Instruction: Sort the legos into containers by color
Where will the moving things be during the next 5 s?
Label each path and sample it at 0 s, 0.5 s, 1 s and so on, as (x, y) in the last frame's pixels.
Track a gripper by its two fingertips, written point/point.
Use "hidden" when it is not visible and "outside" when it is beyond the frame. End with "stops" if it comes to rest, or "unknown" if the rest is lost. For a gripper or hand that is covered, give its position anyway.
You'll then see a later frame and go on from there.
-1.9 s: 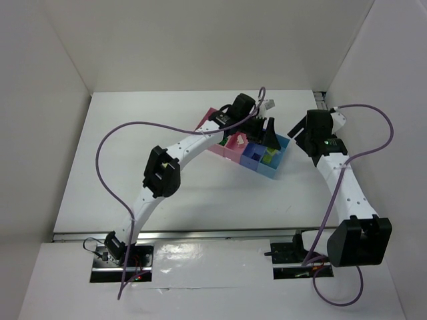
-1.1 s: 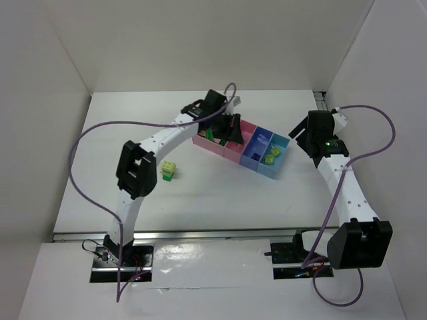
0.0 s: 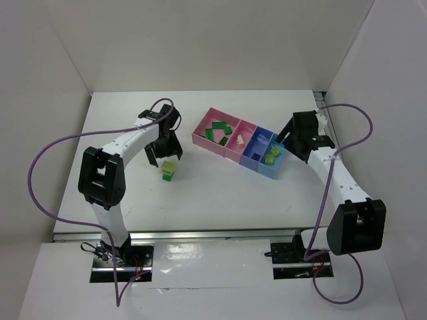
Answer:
lime green lego brick: (168, 166) (168, 166) (168, 166) (170, 167) (170, 167) (170, 167) (170, 167) (170, 167) (173, 166) (176, 161) (176, 155)
dark green lego brick: (167, 171) (167, 171) (167, 171) (169, 171) (169, 171) (169, 171) (169, 171) (169, 171) (172, 170) (175, 165) (177, 158)
lime green lego brick: (167, 173) (167, 173) (167, 173) (169, 173) (169, 173) (169, 173) (169, 173) (169, 173) (172, 172) (175, 166) (178, 159)
dark green lego brick: (167, 177) (167, 177) (167, 177) (169, 178) (169, 178) (169, 178) (169, 178) (169, 178) (171, 177) (173, 170) (175, 161)
robot's left gripper: (158, 166)/(175, 159) (160, 165)/(176, 159) (161, 166)/(176, 160) (163, 167)/(179, 162) (162, 168)/(179, 164) (161, 168)/(176, 160) (159, 168)/(175, 159) (162, 171)/(178, 162) (167, 170)/(176, 162) (170, 164)/(174, 161) (176, 152)/(181, 151)
robot's right gripper: (280, 140)/(295, 151) (272, 145)/(288, 155) (272, 143)/(287, 153) (269, 143)/(285, 152) (264, 141)/(280, 149) (259, 141)/(276, 147) (250, 143)/(256, 145) stops

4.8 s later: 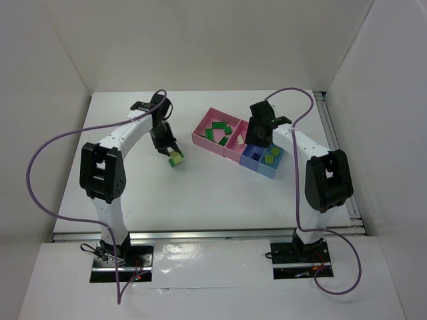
lime green lego brick: (175, 155) (178, 154) (179, 153) (178, 153) (180, 153) (186, 148) (195, 152) (194, 152) (193, 151) (190, 147) (180, 151)
dark green lego brick: (176, 159) (178, 157) (178, 156) (177, 156) (180, 156) (191, 149) (201, 150) (200, 150) (198, 149) (195, 145) (186, 148)
lime green lego brick: (177, 160) (179, 159) (179, 158) (179, 157) (181, 157) (192, 152) (205, 155) (204, 155) hidden hidden (208, 150)
dark green lego brick: (174, 162) (177, 161) (177, 160) (177, 160) (179, 159) (193, 154) (207, 158) (207, 159) hidden hidden hidden
robot's left gripper: (171, 155)/(175, 153) (171, 155)/(188, 154) (171, 157)/(185, 155) (173, 154)/(185, 151) (177, 154)/(180, 153) (183, 147)/(186, 146) (194, 153)/(196, 152) (196, 152)/(197, 151) (195, 151)/(195, 150) (191, 150)/(192, 148) (175, 154)/(178, 153)
robot's right gripper: (249, 143)/(258, 145) (248, 143)/(257, 145) (247, 143)/(257, 146) (247, 144)/(257, 146) (247, 144)/(257, 146) (239, 143)/(252, 145) (209, 153)/(223, 145) (204, 158)/(217, 147) (204, 159)/(213, 150) (208, 159)/(213, 154) (212, 154)/(218, 149)

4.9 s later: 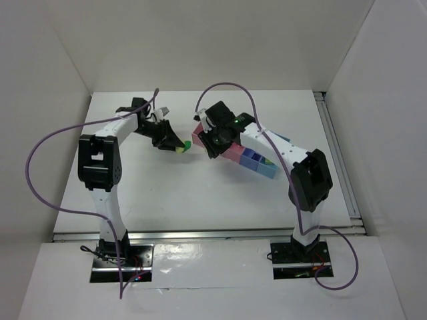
pink and blue compartment tray: (240, 143) (240, 143) (240, 143) (240, 143) (240, 143) (240, 143) (240, 143) (240, 143) (240, 143) (240, 143) (232, 149)
lime green lego brick: (180, 149) (177, 158) (176, 161) stops
dark green lego brick: (187, 145) (183, 158) (181, 163) stops
lime green lego brick: (207, 151) (209, 147) (211, 149) (212, 151) (211, 151) (207, 154) (189, 150) (185, 149) (185, 149) (185, 149) (180, 151)
dark green lego brick: hidden hidden (213, 158) (213, 158) (212, 157) (210, 161) (216, 143) (218, 128) (218, 131) (217, 138) (208, 151)
robot's left gripper: (179, 150)/(182, 148) (164, 164)/(183, 162) (189, 150)/(198, 149) (209, 155)/(211, 155) (209, 154)/(209, 154) (205, 148)/(205, 148) (185, 149)/(187, 147) (164, 147)/(175, 143) (161, 148)/(173, 145) (157, 150)/(170, 146) (156, 151)/(168, 146)
robot's right gripper: (211, 155)/(217, 151) (214, 153)/(220, 149) (217, 152)/(222, 150) (212, 160)/(215, 158) (213, 158)/(216, 156) (210, 161)/(213, 159) (212, 148)/(218, 146) (214, 119)/(221, 119) (211, 122)/(225, 122) (206, 138)/(213, 137) (197, 158)/(203, 156)

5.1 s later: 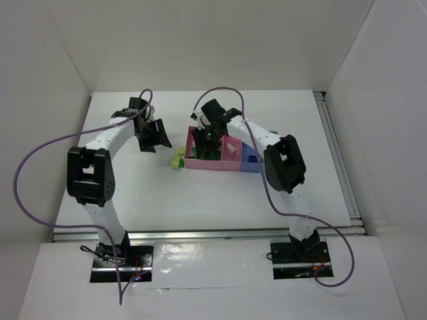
pink and blue compartment tray: (232, 150) (232, 150) (232, 150) (232, 134) stops
dark green lego brick: (207, 153) (207, 153) (207, 153) (209, 137) (209, 136) hidden hidden hidden (209, 136) stops
robot's left gripper: (156, 151)/(168, 147) (151, 153)/(163, 148) (147, 155)/(159, 149) (147, 154)/(159, 147) (143, 152)/(155, 145) (133, 150)/(146, 142) (132, 154)/(145, 145) (129, 155)/(141, 146) (129, 155)/(141, 147) (129, 156)/(142, 148) (132, 156)/(144, 148)
robot's right gripper: (198, 157)/(204, 155) (186, 144)/(188, 143) (223, 173)/(223, 173) (225, 148)/(225, 148) (198, 140)/(200, 139) (179, 154)/(188, 150) (173, 162)/(184, 157) (170, 166)/(184, 160) (165, 169)/(178, 163) (159, 169)/(172, 163) (172, 164)/(185, 158)

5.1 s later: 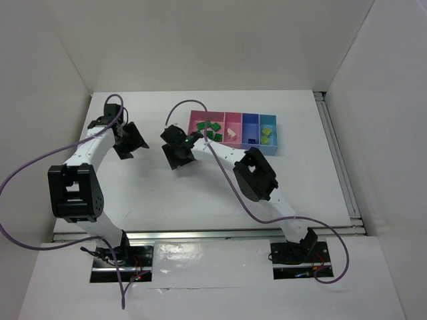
lime green lego brick: hidden (175, 157) (174, 155) (176, 156) (189, 148) (200, 143) (202, 144) (202, 144) (216, 131) (249, 126) (268, 129)
dark green lego brick: hidden hidden hidden (171, 157) (186, 150) (195, 144) (197, 140) (196, 140) hidden (207, 127) (207, 129)
robot's left gripper: (133, 156)/(145, 148) (133, 155)/(146, 148) (134, 155)/(146, 148) (140, 154)/(151, 147) (172, 148)/(178, 143) (182, 144)/(193, 147) (188, 146)/(199, 151) (191, 148)/(195, 150) (184, 145)/(188, 146) (200, 132)/(204, 132) (196, 130)/(214, 130)
robot's right gripper: (175, 166)/(188, 160) (167, 159)/(181, 153) (170, 156)/(178, 153) (169, 159)/(176, 156) (192, 145)/(196, 144) (200, 138)/(203, 140) (195, 143)/(198, 146) (196, 142)/(199, 145) (211, 129)/(216, 132) (248, 122)/(254, 125) (266, 130)/(274, 133)

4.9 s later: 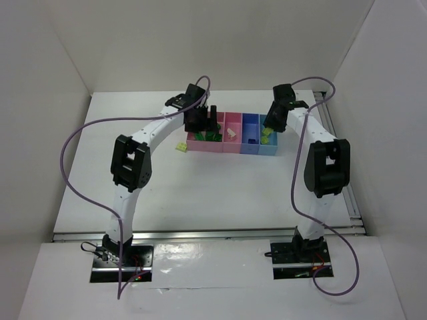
lime green lego brick: (181, 147) (181, 147) (181, 147) (181, 159) (182, 175) (181, 176) (175, 173) hidden hidden hidden (268, 126)
robot's left gripper: (198, 132)/(215, 132) (171, 137)/(188, 135) (169, 140)/(182, 134) (175, 149)/(181, 148) (169, 174)/(175, 173) (137, 166)/(144, 163) (125, 164)/(131, 159) (125, 163)/(131, 158) (122, 163)/(128, 158) (123, 161)/(129, 157) (128, 157)/(134, 152)
robot's right gripper: (267, 127)/(273, 130) (262, 125)/(273, 130) (237, 128)/(243, 128) (239, 128)/(242, 128) (218, 139)/(227, 138) (186, 182)/(198, 172) (182, 176)/(193, 165) (173, 174)/(184, 162) (169, 170)/(177, 162) (184, 153)/(190, 149) (264, 117)/(271, 118)

